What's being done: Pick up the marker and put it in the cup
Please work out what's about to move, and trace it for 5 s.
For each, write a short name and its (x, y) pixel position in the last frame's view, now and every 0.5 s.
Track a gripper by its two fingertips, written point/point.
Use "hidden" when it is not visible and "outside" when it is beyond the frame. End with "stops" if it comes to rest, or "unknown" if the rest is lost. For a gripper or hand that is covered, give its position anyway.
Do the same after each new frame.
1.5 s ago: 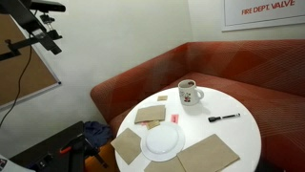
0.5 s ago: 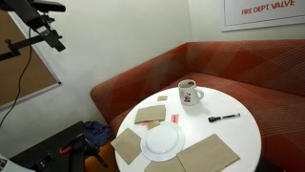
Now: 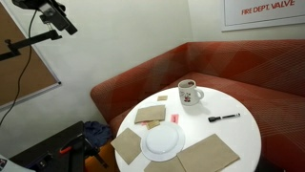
gripper: (67, 28)/(74, 33) (112, 22)/(112, 28) (161, 41)/(152, 41) (188, 65)/(176, 60) (206, 80)/(192, 72) (222, 95)/(206, 85) (229, 111)/(212, 99) (229, 111)/(213, 99) (225, 117)/(212, 102) (227, 118)/(217, 103) (228, 120)/(220, 105)

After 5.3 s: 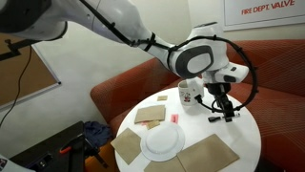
black and white marker: (224, 118) (224, 118) (224, 118) (224, 113) (223, 100) (220, 87) (209, 78) (201, 72) (201, 70) (200, 63) (194, 56)
gripper: (229, 121)/(221, 107) (229, 123)/(222, 111) (228, 121)/(225, 117) (226, 115)/(225, 114) (226, 102)/(224, 100) (224, 88)/(222, 87) (213, 77)/(211, 76) (204, 71)/(203, 71) (205, 71)/(203, 71) (203, 63)/(201, 62) (196, 56)/(194, 56)

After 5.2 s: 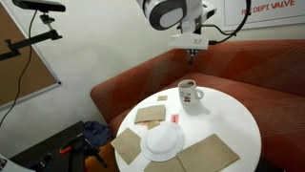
black and white marker: (193, 54) (184, 56) (184, 56) (183, 57) (185, 64) (186, 73) (186, 82) (186, 86) hidden hidden hidden
gripper: (195, 54)/(192, 54) (185, 59)/(183, 59) (184, 60)/(182, 60) (184, 55)/(182, 56) (185, 58)/(182, 59) (186, 65)/(184, 66) (186, 73)/(184, 73) (186, 78)/(184, 78) (187, 79)/(178, 79) (190, 77)/(174, 78) (190, 77)/(174, 78)

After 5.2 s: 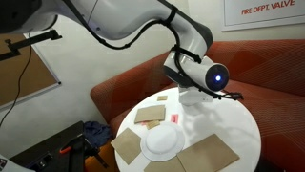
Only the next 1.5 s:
gripper: (191, 79)/(175, 79) (193, 77)/(176, 78) (189, 63)/(172, 66) (181, 44)/(164, 49)

